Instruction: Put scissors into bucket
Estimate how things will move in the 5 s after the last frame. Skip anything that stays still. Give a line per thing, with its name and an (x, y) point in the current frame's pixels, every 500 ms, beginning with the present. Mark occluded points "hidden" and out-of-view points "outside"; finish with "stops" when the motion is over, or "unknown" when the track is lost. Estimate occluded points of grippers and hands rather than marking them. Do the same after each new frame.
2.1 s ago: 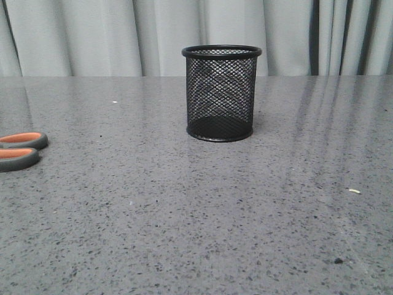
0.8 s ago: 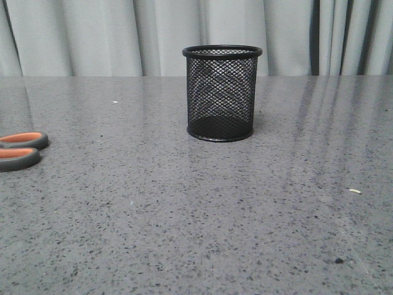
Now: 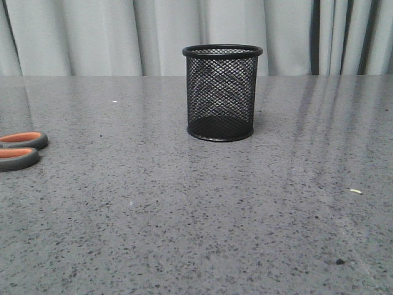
grey and orange scissors: (18, 151) (18, 151) (18, 151) (19, 150) (19, 149) (27, 106) (36, 54) hidden hidden hidden hidden

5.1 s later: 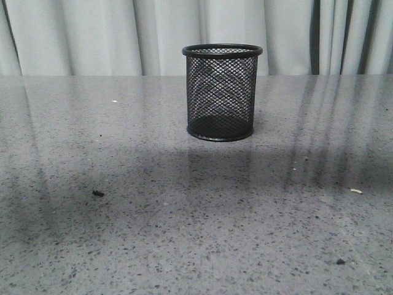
grey and orange scissors: hidden hidden (251, 17) (251, 38) (250, 51) stops

